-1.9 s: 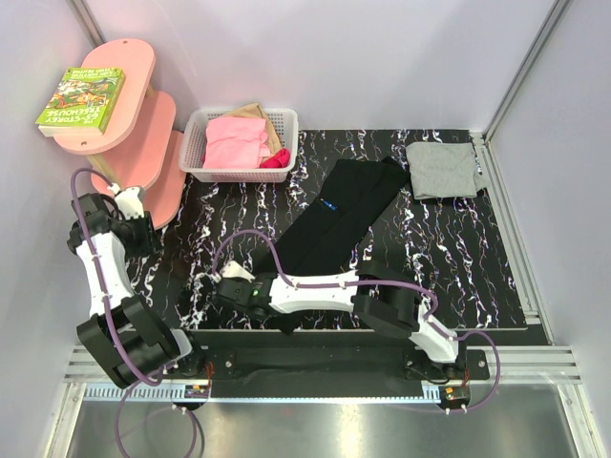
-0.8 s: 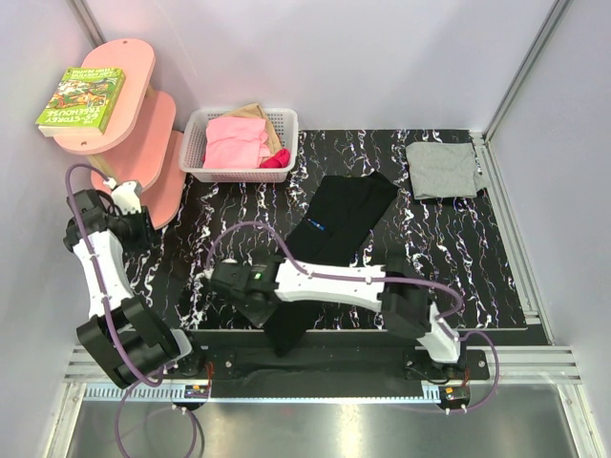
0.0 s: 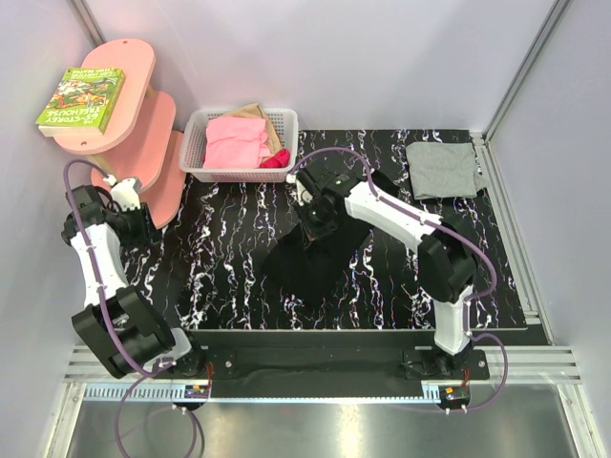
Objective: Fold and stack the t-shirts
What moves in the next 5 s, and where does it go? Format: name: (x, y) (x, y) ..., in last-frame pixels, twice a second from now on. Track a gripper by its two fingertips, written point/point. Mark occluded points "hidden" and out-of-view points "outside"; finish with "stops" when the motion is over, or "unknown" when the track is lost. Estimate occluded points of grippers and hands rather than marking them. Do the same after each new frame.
black t-shirt: (328, 237) (329, 236) (329, 236) (329, 236) (329, 236) (329, 236) (329, 236) (330, 234) (330, 233) (332, 230) (313, 252)
robot's right gripper: (307, 246)/(307, 246) (318, 243)/(323, 241) (321, 201)/(350, 192) (302, 254)/(329, 252) (304, 259)/(326, 268) (300, 254)/(323, 257) (298, 303)/(317, 278) (298, 285)/(313, 261) (286, 288)/(301, 264) (298, 273)/(301, 269) (278, 296)/(278, 296)

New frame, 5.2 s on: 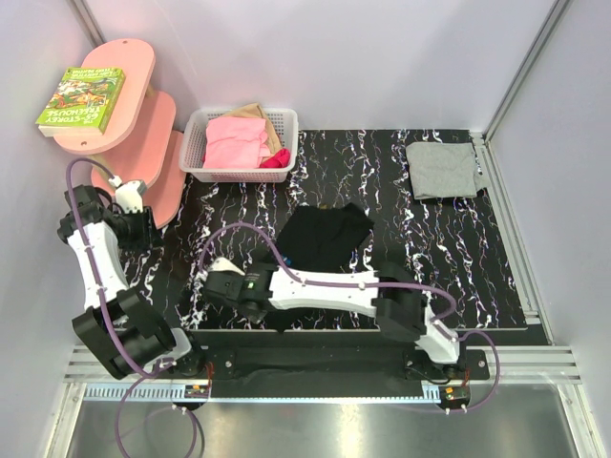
black t-shirt: (304, 262) (290, 266) (291, 260) (299, 249) (305, 243) stops
robot's right gripper: (262, 306)/(262, 306) (271, 282)/(271, 282) (293, 253)/(293, 253) (323, 235)/(323, 235) (327, 228)/(354, 230) (313, 177)/(338, 184) (303, 223)/(319, 243) (324, 239)/(339, 260) (317, 219)/(333, 238) (274, 220)/(292, 237) (282, 237)/(299, 255)

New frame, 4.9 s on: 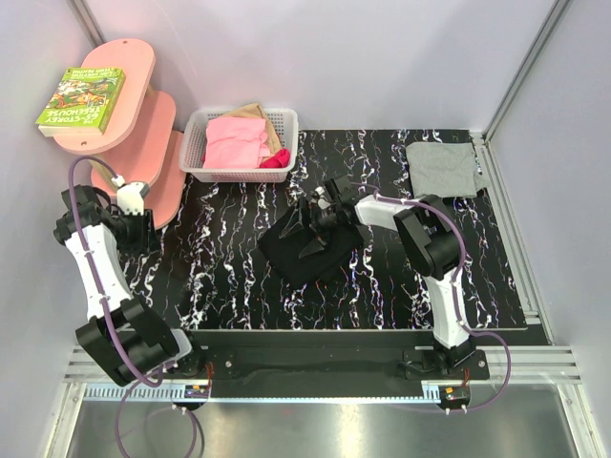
robot's left gripper: (151, 246)/(160, 246) (151, 246)/(160, 246) (150, 247)/(160, 247) (150, 247)/(160, 248) (151, 249)/(161, 249) (152, 250)/(161, 251) (152, 250)/(161, 251) (151, 250)/(161, 251) (151, 250)/(161, 251) (151, 251)/(162, 252) (185, 244)/(196, 248)
robot's right gripper: (282, 238)/(299, 255) (268, 213)/(285, 229) (265, 231)/(282, 246) (272, 220)/(290, 233) (310, 233)/(325, 250) (302, 223)/(320, 237) (280, 254)/(299, 266) (283, 264)/(302, 276) (259, 220)/(276, 231) (271, 237)/(287, 251) (351, 194)/(364, 214)

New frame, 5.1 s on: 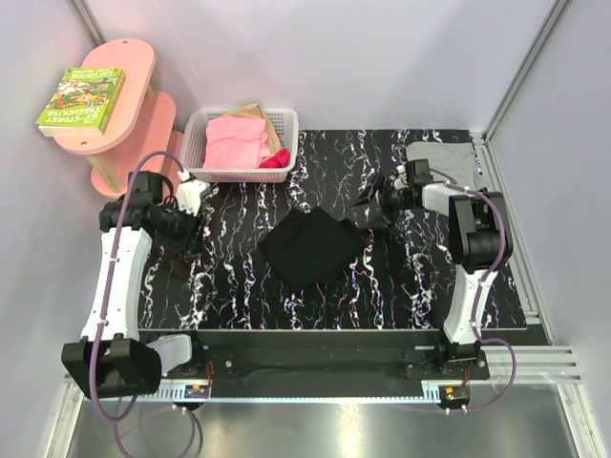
black t-shirt: (310, 248) (310, 248) (290, 259) (289, 260) (289, 261) (289, 266) (289, 267) (311, 241) (340, 205) (369, 176) (395, 165)
robot's left gripper: (192, 245)/(202, 249) (200, 246)/(210, 251) (197, 245)/(208, 250) (244, 255)/(251, 261) (268, 270)/(273, 275) (266, 285)/(271, 290) (267, 286)/(272, 290) (265, 270)/(269, 274) (186, 209)/(195, 212) (176, 223)/(185, 225) (176, 224)/(185, 226)
robot's right gripper: (350, 206)/(364, 225) (340, 217)/(355, 231) (315, 238)/(332, 247) (314, 240)/(330, 250) (315, 245)/(332, 256) (320, 253)/(342, 264) (303, 264)/(325, 275) (311, 277)/(312, 277) (346, 216)/(347, 217) (381, 180)/(383, 181) (415, 154)/(416, 155)

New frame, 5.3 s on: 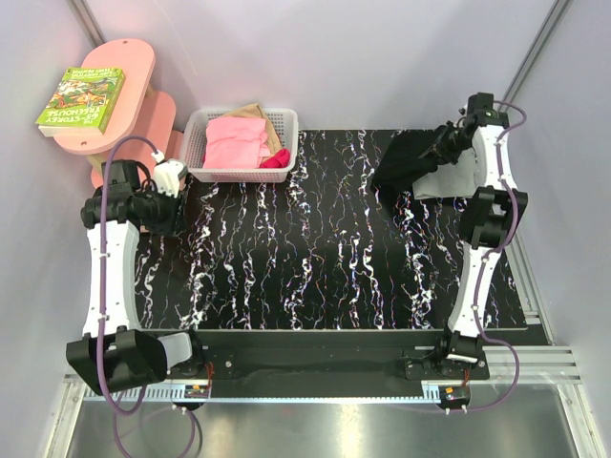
black t-shirt: (409, 159) (441, 166) (422, 159) (448, 160) (470, 172) (476, 189) (483, 195) (483, 195) (476, 194) (450, 186) (428, 177)
folded grey t-shirt: (446, 170) (473, 180) (477, 182) (478, 183) (479, 184) (478, 184) (478, 184) (478, 184) (475, 183) (454, 176) (432, 168)
robot's right gripper: (424, 161)/(425, 162) (463, 170)/(464, 171) (433, 157)/(434, 158) (453, 133)/(454, 135) (483, 173)/(487, 178) (489, 163)/(511, 188) (470, 155)/(492, 178) (467, 179)/(489, 200) (468, 195)/(491, 214) (430, 188)/(454, 202) (405, 184)/(429, 196)

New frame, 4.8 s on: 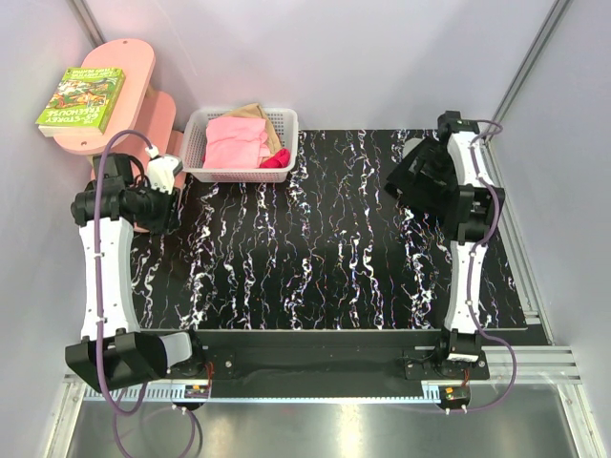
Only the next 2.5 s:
robot's right gripper: (412, 185)/(436, 198) (402, 176)/(426, 190) (401, 122)/(425, 136) (417, 155)/(427, 179) (409, 140)/(422, 161) (369, 171)/(397, 178)

